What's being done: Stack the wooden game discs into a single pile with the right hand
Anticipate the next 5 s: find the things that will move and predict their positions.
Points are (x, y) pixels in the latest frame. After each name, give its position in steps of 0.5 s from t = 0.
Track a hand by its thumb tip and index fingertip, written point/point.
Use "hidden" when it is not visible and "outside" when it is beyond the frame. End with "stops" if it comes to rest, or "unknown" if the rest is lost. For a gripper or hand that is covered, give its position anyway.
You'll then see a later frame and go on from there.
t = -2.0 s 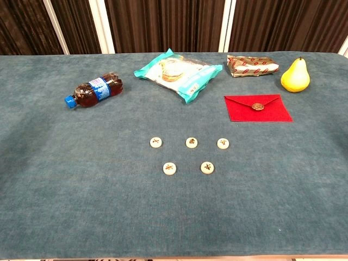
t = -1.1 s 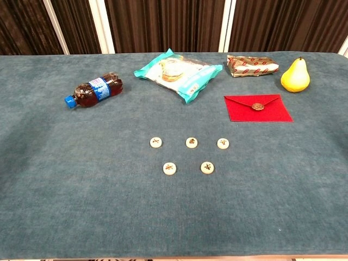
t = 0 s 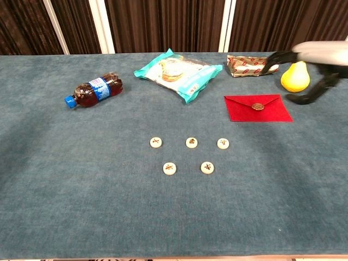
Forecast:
wooden disc with red character: (156, 142) (156, 142) (156, 142) (156, 142) (156, 142) (156, 142) (156, 143) (154, 143) (152, 142) (169, 128) (204, 127)
silver robot hand with black fingers: (287, 97)/(263, 73) (212, 108)/(195, 87) (173, 131)/(158, 105) (162, 142)/(153, 126) (157, 147)/(149, 132) (156, 147)/(151, 136) (158, 147)/(154, 138) (157, 147)/(154, 138) (154, 146)/(152, 137) (172, 132)/(168, 123) (208, 132)/(203, 122)

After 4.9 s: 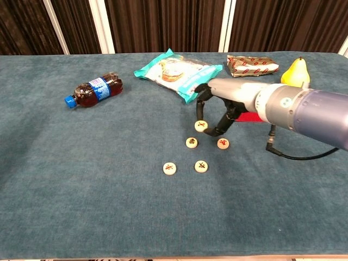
wooden disc with red character: (201, 126) (214, 132) (217, 135) (222, 139) stops
silver robot hand with black fingers: (205, 130)/(200, 121) (218, 136)/(213, 126) (221, 140)/(216, 129) (225, 143)/(221, 134) (225, 145)/(221, 135) (226, 145)/(221, 135) (228, 144)/(224, 135) (227, 144)/(222, 135) (226, 142)/(219, 133) (212, 136)/(201, 120) (200, 143)/(191, 128)

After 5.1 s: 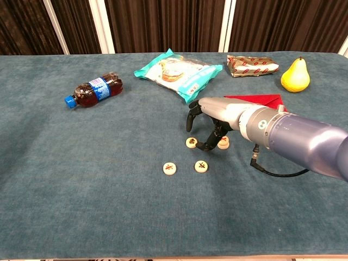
wooden disc with black character: (191, 142) (191, 142) (191, 143) (191, 145) (191, 145) (206, 127) (217, 132) (222, 134) (224, 136) stops
silver robot hand with black fingers: (197, 145)/(189, 130) (198, 147)/(192, 137) (197, 148)/(191, 138) (195, 149)/(191, 140) (195, 149)/(191, 139) (210, 132)/(206, 122) (222, 136)/(217, 127) (226, 138)/(222, 129) (228, 140)/(223, 130) stops

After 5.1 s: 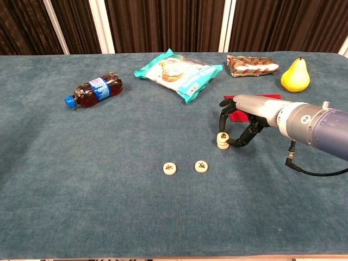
silver robot hand with black fingers: (228, 141)/(222, 131) (226, 133)/(217, 118) (225, 142)/(212, 123) (220, 161)/(206, 139) (212, 168)/(198, 146) (209, 175)/(195, 153) (209, 176)/(198, 161) (205, 173)/(195, 158) (204, 174)/(196, 162) (205, 174)/(198, 163) (204, 168)/(198, 157)

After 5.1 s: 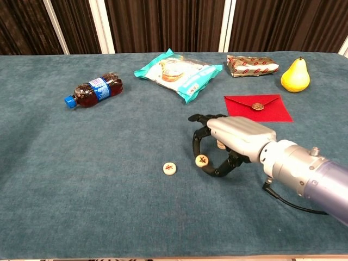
wooden disc with black character: (202, 161) (210, 132) (219, 123) (222, 129) (224, 132) (224, 134) (223, 134) (223, 134) hidden hidden hidden
silver robot hand with black fingers: (204, 167)/(197, 156) (212, 138)/(206, 127) (220, 129)/(215, 119) (223, 135)/(218, 124) (225, 138)/(220, 128) (226, 140)/(219, 129) (225, 140)/(218, 130) (221, 138)/(211, 122) (202, 153)/(188, 133) (182, 170)/(165, 147) (177, 178)/(162, 156)

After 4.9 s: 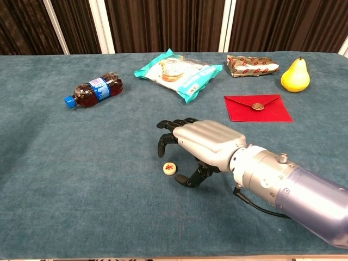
wooden disc with red character: (170, 169) (170, 169) (170, 169) (170, 172) (171, 175) (172, 175) (179, 150) (216, 123) (225, 128) (225, 131) (223, 132)
silver robot hand with black fingers: (176, 177)/(161, 156) (180, 178)/(166, 159) (178, 178)/(168, 163) (176, 180)/(168, 166) (175, 181)/(167, 169) (175, 180)/(167, 169) (182, 155)/(175, 144) (219, 128)/(212, 118) (227, 133)/(221, 123) (228, 136)/(221, 125) (226, 135)/(218, 123)

